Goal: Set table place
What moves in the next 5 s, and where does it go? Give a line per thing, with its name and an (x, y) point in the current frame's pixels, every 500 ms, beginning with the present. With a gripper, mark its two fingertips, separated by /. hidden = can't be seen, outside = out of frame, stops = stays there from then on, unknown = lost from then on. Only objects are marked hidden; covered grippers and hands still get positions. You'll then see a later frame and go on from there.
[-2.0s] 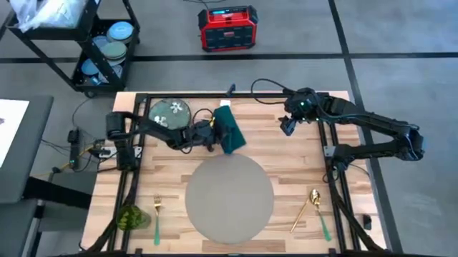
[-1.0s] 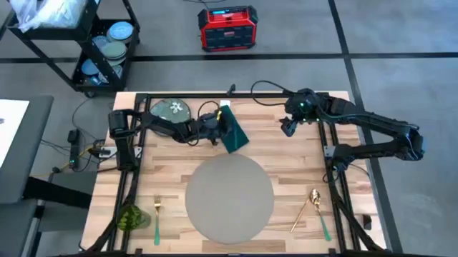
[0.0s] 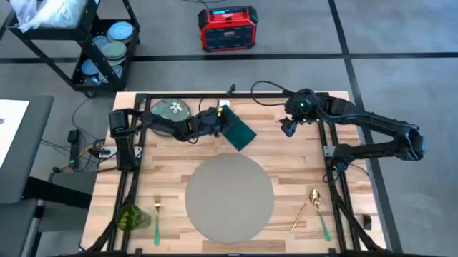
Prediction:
dark teal folded napkin: (235, 128) (235, 128) (235, 128) (235, 128) (235, 127) (235, 127) (234, 129) (228, 131) (223, 133) (218, 134) (218, 134)
left gripper: (234, 126)/(232, 121) (231, 145)/(230, 138) (236, 146)/(237, 139) (240, 146)/(242, 140) (237, 146)/(240, 141) (239, 144)/(242, 140) (238, 147)/(241, 142) (231, 147)/(234, 143) (223, 148)/(226, 144) (217, 149)/(220, 144) (217, 150)/(220, 145)
right gripper: (280, 120)/(283, 123) (272, 111)/(275, 115) (272, 112)/(276, 116) (274, 114)/(276, 117) (274, 115)/(277, 118) (276, 117)/(279, 120) (274, 117)/(277, 120) (263, 116)/(267, 119) (252, 115)/(256, 118) (242, 115)/(246, 117) (237, 118)/(240, 122)

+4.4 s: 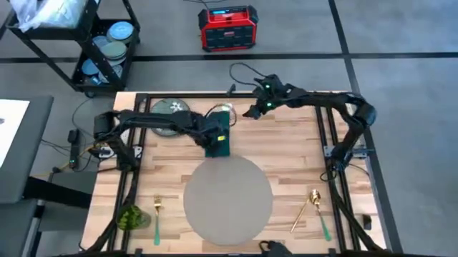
left gripper: (218, 149)/(220, 144) (217, 150)/(220, 145) (217, 151)/(220, 146) (217, 151)/(220, 146) (216, 151)/(219, 146) (216, 151)/(219, 146) (216, 151)/(219, 146) (216, 151)/(219, 146) (216, 151)/(219, 146) (220, 151)/(223, 146) (225, 161)/(228, 157)
right gripper: (243, 114)/(248, 116) (238, 117)/(241, 121) (233, 120)/(235, 126) (229, 123)/(230, 130) (227, 125)/(229, 132) (226, 124)/(227, 131) (225, 127)/(226, 133) (225, 127)/(226, 133) (225, 125)/(226, 131) (225, 123)/(227, 126) (226, 120)/(228, 123)

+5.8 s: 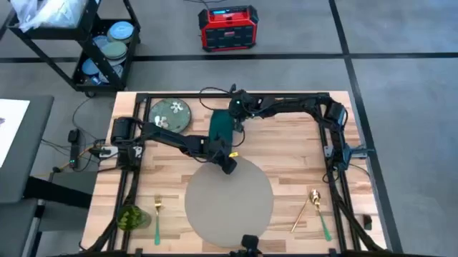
dark teal folded napkin: (220, 132) (227, 124) (227, 124) (229, 129) (230, 132) (232, 135) stops
left gripper: (227, 165)/(230, 161) (228, 165)/(230, 161) (226, 151)/(229, 147) (228, 153)/(231, 149) (229, 157)/(232, 152) (229, 161)/(231, 157) (228, 164)/(231, 160) (228, 164)/(231, 160) (227, 156)/(229, 148) (225, 149)/(226, 138) (222, 147)/(222, 135)
right gripper: (229, 118)/(230, 121) (232, 111)/(233, 114) (230, 113)/(232, 116) (232, 114)/(234, 117) (234, 112)/(237, 116) (237, 106)/(241, 113) (240, 102)/(245, 112) (239, 104)/(245, 116) (243, 106)/(248, 116) (247, 106)/(252, 115) (255, 99)/(258, 105)

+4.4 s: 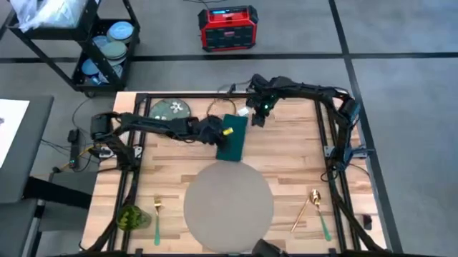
dark teal folded napkin: (233, 138) (233, 138) (233, 138) (233, 138) (233, 138) (233, 137) (234, 133) (225, 136) (210, 153) (186, 161) (177, 163)
left gripper: (226, 149)/(227, 138) (223, 147)/(223, 136) (223, 148)/(222, 138) (225, 151)/(224, 142) (226, 152)/(225, 144) (226, 150)/(225, 146) (229, 140)/(228, 137) (221, 141)/(220, 138) (205, 164)/(205, 161) (182, 177)/(183, 174) (175, 181)/(176, 178)
right gripper: (245, 107)/(251, 117) (253, 100)/(257, 107) (259, 96)/(262, 101) (264, 92)/(267, 97) (266, 91)/(268, 96) (266, 91)/(268, 96) (266, 93)/(269, 97) (266, 99)/(269, 101) (264, 101)/(268, 103) (263, 102)/(267, 104) (261, 104)/(265, 106)

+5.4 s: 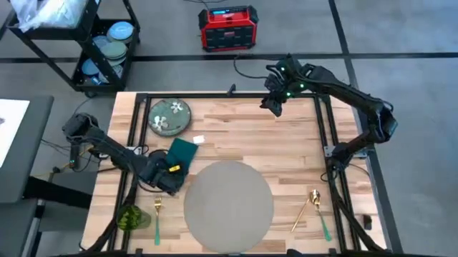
dark teal folded napkin: (177, 163) (180, 170) stops
round grey placemat: (229, 207) (229, 207) (229, 207) (229, 207) (229, 207) (229, 207) (230, 197) (232, 185) (233, 177) (233, 172) (233, 172)
left gripper: (180, 181)/(180, 174) (180, 190)/(182, 182) (172, 193)/(177, 183) (179, 180)/(182, 173) (185, 174)/(188, 168) (186, 173)/(189, 167) (186, 172)/(188, 166) (185, 172)/(188, 166) (186, 172)/(189, 166) (185, 177)/(189, 172) (186, 187)/(189, 182)
right gripper: (260, 106)/(263, 109) (260, 107)/(263, 109) (259, 109)/(263, 111) (251, 138)/(254, 140) (242, 163)/(246, 165) (237, 173)/(240, 175) (236, 164)/(239, 167) (237, 154)/(239, 156) (238, 148)/(241, 150) (244, 141)/(247, 143) (261, 129)/(263, 132)

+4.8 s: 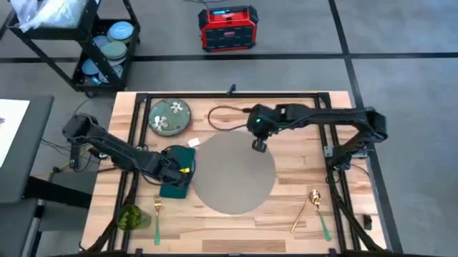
left gripper: (183, 185)/(187, 180) (190, 190)/(193, 185) (192, 187)/(195, 182) (191, 191)/(194, 185) (166, 194)/(172, 188) (128, 210)/(140, 204) (114, 217)/(130, 213) (114, 221)/(132, 216) (121, 221)/(136, 211) (122, 216)/(136, 207) (120, 210)/(134, 205)
right gripper: (251, 135)/(254, 137) (275, 120)/(278, 124) (286, 118)/(289, 121) (285, 117)/(289, 122) (283, 115)/(288, 121) (280, 116)/(288, 123) (277, 119)/(285, 125) stops

